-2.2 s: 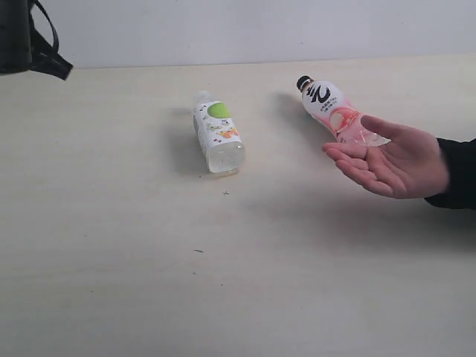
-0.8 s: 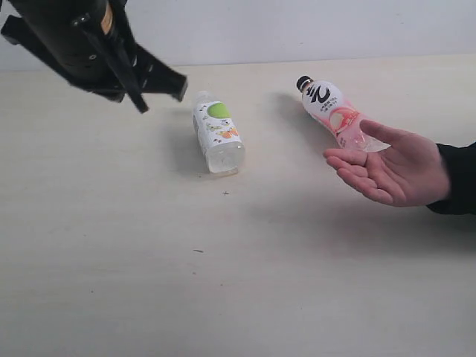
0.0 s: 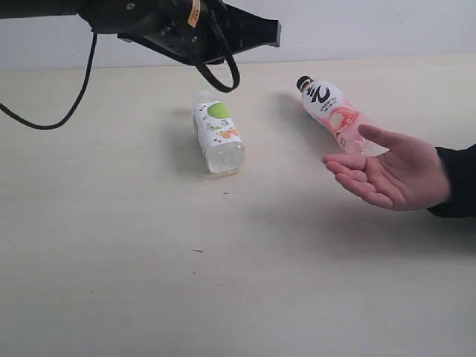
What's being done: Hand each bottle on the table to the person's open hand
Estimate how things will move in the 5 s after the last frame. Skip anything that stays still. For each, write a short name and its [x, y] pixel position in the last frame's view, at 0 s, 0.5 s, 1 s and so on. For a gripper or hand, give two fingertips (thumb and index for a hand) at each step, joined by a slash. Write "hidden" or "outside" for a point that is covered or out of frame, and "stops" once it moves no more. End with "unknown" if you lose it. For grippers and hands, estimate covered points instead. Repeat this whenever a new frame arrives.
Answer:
clear bottle with white and green label: [218, 134] [218, 134] [218, 134] [218, 134] [218, 134] [218, 134] hidden hidden [283, 112] [331, 121] [353, 138]
robot's left gripper: [235, 49]/[235, 49] [222, 66]/[240, 66] [195, 114]/[260, 107] [200, 131]/[262, 122] [200, 131]/[262, 122] [203, 146]/[263, 139] [210, 143]/[247, 140] [217, 121]/[257, 120] [271, 121]/[322, 123] [324, 130]/[383, 128] [354, 144]/[416, 137]

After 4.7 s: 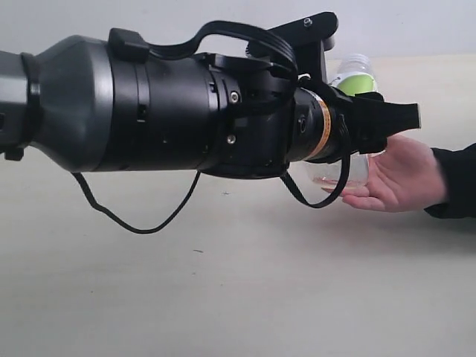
clear bottle with white and green label: [347, 124] [358, 147] [367, 153] [376, 160] [382, 159] [386, 156] [394, 153] [416, 141] hidden hidden hidden
person's hand: [358, 132]/[322, 162] [360, 134]/[324, 164] [359, 135]/[324, 165] [359, 136]/[324, 166] [359, 133]/[327, 165] [361, 127]/[333, 161] [366, 119]/[344, 152] [410, 110]/[380, 119] outside outside outside
robot's left gripper: [340, 136]/[401, 132] [354, 165]/[412, 158] [370, 183]/[427, 179] [374, 184]/[449, 183] [374, 182]/[459, 186] [375, 175]/[459, 187] [388, 144]/outside [374, 145]/[461, 166] [258, 135]/[259, 136] [161, 133]/[161, 133] [91, 137]/[92, 137]

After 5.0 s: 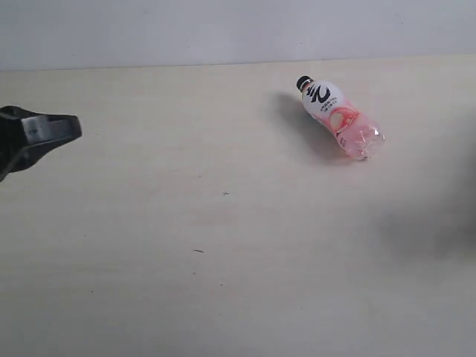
pink bottle with black cap: [340, 118] [340, 118] [340, 118] [340, 118] [340, 118] [340, 118] [340, 118] [340, 118] [340, 118] [338, 92] [370, 35]
person's hand: outside outside [367, 134]/[334, 161] [364, 135]/[333, 162] [364, 135]/[329, 165] [364, 137]/[329, 167] [362, 138]/[328, 169] [361, 139]/[327, 170] [361, 138]/[328, 170] [359, 140]/[325, 171] [357, 142]/[322, 169]
robot's left gripper: [91, 137]/[92, 137] outside outside outside stops
robot's right gripper: outside outside outside outside outside [366, 19]/[368, 18] [324, 101]/[368, 82] [317, 124]/[357, 106] [323, 126]/[348, 114] [320, 96]/[346, 88] [345, 22]/[378, 15]

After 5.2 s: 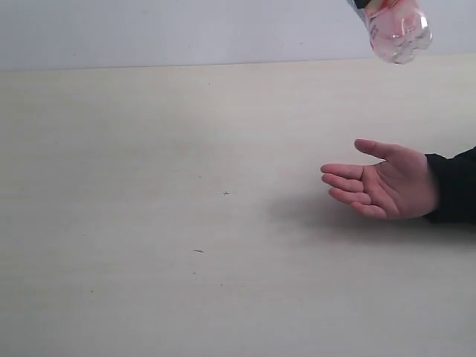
pink bottle with black cap: [383, 12] [430, 72] [436, 127] [423, 157] [419, 167] [416, 172] [413, 177] hidden hidden hidden hidden
person's hand: [356, 143]/[321, 169] [363, 143]/[332, 168] [367, 145]/[341, 168] [369, 145]/[349, 162] [379, 146]/[353, 160] [396, 148]/[356, 162] [413, 151]/[359, 164] outside outside outside outside
robot's right gripper: [359, 3]/outside [425, 70]/[471, 61] [410, 133]/[454, 127] [392, 155]/[432, 150] [389, 162]/[429, 157] [380, 162]/[437, 156] [385, 133]/[438, 129] [444, 58]/[444, 58] outside outside outside

